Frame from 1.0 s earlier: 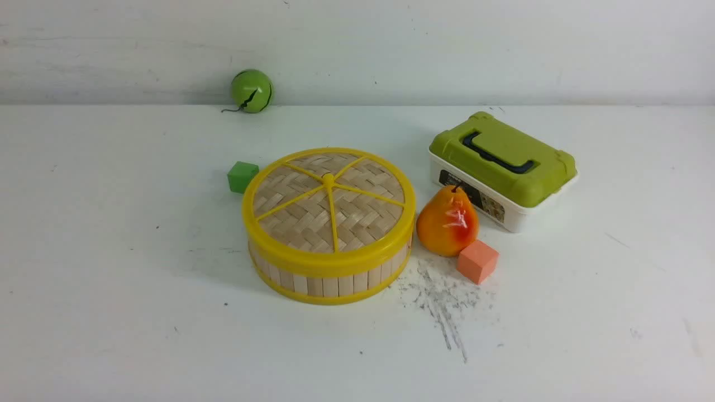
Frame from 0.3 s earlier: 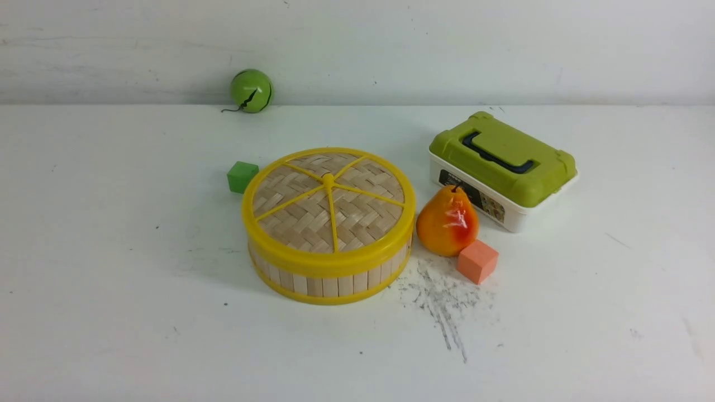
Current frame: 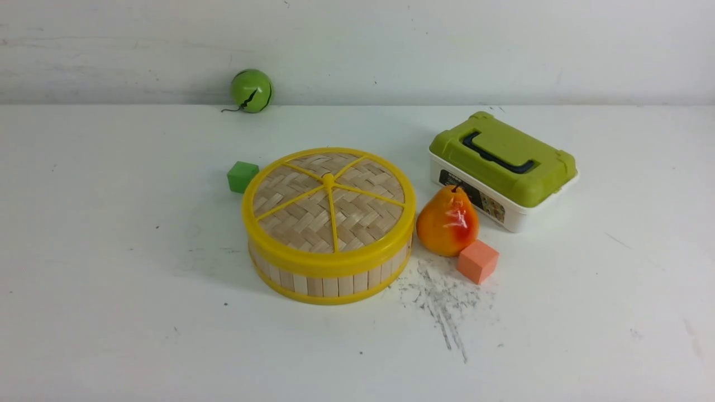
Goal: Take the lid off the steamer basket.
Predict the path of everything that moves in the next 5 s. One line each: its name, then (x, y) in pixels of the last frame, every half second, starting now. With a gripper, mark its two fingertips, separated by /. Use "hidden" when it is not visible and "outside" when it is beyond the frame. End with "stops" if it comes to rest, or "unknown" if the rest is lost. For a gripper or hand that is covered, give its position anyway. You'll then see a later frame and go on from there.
yellow-rimmed woven steamer lid: (328, 209) (328, 209) (328, 209) (328, 209) (328, 209) (328, 209) (328, 209) (328, 209) (327, 206) (290, 191) (144, 178)
robot's left gripper: outside outside outside outside (68, 305)/(68, 305) (251, 231)/(251, 231) (290, 152)/(292, 152) (318, 168)/(349, 174) (327, 179)/(338, 181) (303, 115)/(313, 117) (97, 84)/(109, 84)

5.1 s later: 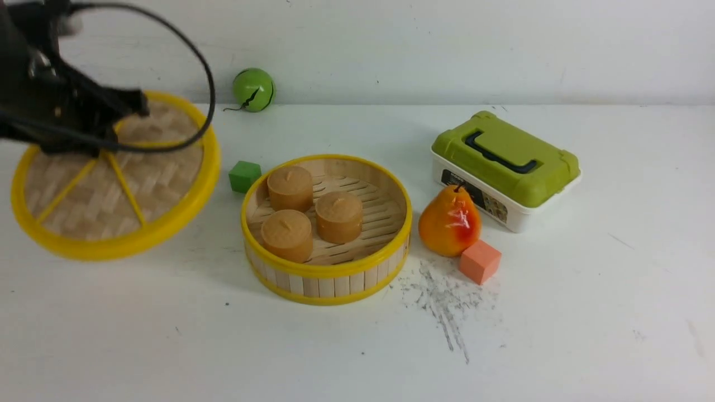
yellow-rimmed woven steamer lid: (115, 175) (146, 247) (146, 256) stops
robot's left gripper: (102, 141)/(113, 139) (137, 228)/(147, 227) (125, 198)/(149, 194) outside (14, 272)/(14, 272) outside outside outside stops

